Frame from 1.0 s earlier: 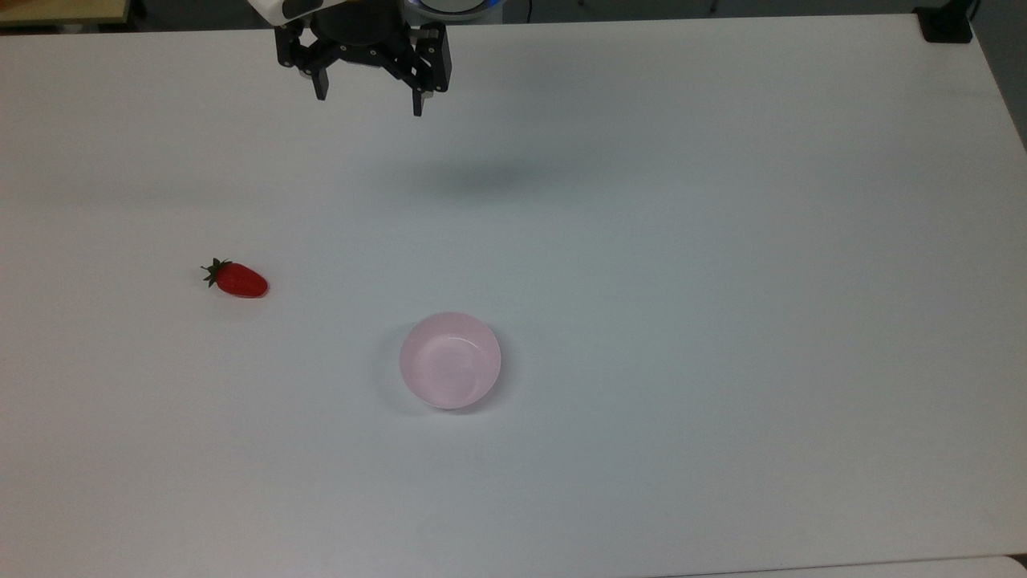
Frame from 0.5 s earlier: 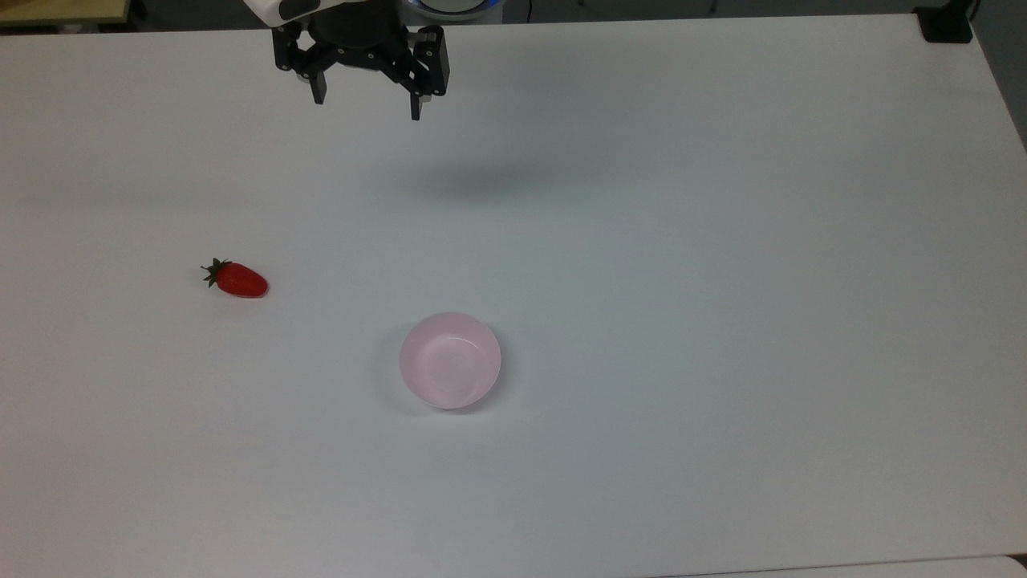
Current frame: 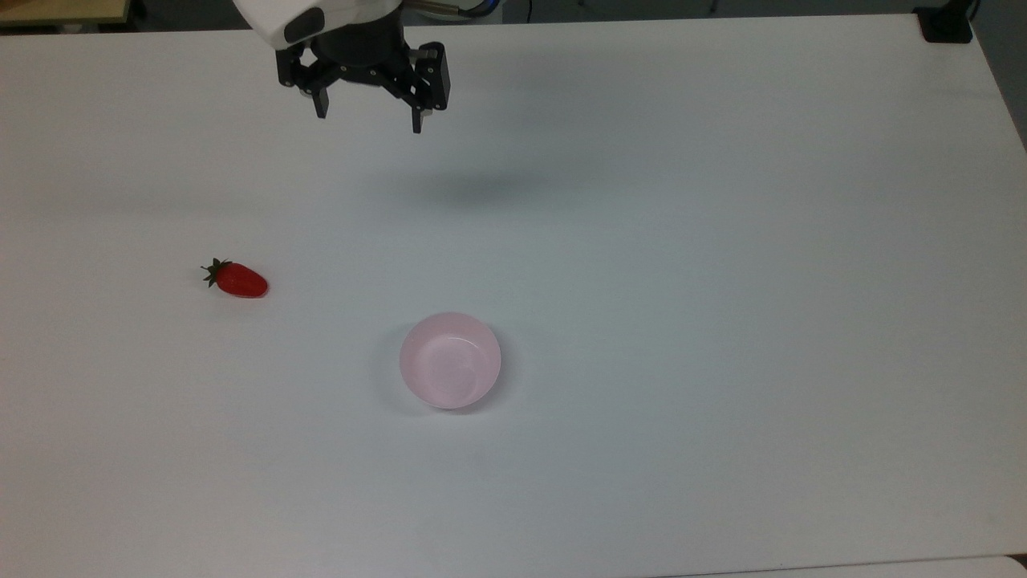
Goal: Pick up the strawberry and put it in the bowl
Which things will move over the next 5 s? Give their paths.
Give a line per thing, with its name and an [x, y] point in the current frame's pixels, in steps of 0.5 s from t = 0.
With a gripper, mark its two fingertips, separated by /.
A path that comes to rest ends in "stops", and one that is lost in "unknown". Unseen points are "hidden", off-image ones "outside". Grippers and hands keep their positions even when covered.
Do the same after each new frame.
red strawberry: [238, 279] [238, 279] [238, 279] [238, 279] [238, 280] [240, 281] [273, 286] [360, 305] [419, 330] [436, 344] [444, 360]
gripper: [325, 112]/[411, 125] [260, 169]/[343, 173] [206, 248]/[282, 233] [210, 275]/[273, 240] [216, 292]/[261, 262] [221, 289]/[249, 270] [241, 292]/[275, 277] [342, 298]/[380, 293] [398, 333]/[436, 332] [418, 345]/[454, 343] [407, 348]/[470, 345]

